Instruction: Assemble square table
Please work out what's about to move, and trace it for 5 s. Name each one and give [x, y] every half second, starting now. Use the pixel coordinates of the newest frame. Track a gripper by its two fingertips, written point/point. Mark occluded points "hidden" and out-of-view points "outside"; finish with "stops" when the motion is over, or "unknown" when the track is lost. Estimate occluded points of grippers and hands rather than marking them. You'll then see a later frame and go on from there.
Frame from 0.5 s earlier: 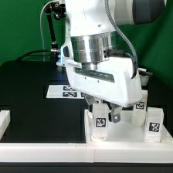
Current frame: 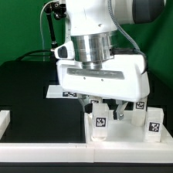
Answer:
white table leg with tags: [100, 122] [99, 122] [99, 122] [96, 122] [99, 122] [99, 122] [98, 122] [97, 123] [97, 123] [99, 123] [99, 124]
gripper: [90, 113]/[116, 118] [85, 115]/[115, 116] [93, 115]/[106, 117] [94, 113]/[97, 118] [94, 111]/[99, 121] [92, 115]/[116, 120] [81, 120]/[112, 121] [90, 120]/[103, 122] [93, 118]/[98, 122] [98, 119]/[96, 124] [94, 116]/[110, 124]

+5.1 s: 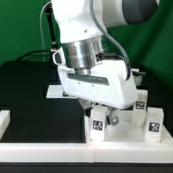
white table leg with tags: [99, 124] [98, 123] [96, 123] [95, 123] [97, 124] stops
gripper: [92, 116]/[111, 124] [83, 119]/[112, 122] [92, 119]/[103, 122] [93, 118]/[96, 123] [100, 118]/[96, 124] [92, 116]/[104, 125] [83, 117]/[111, 122] [88, 120]/[105, 123] [93, 119]/[102, 124] [98, 120]/[98, 126] [102, 119]/[98, 126]

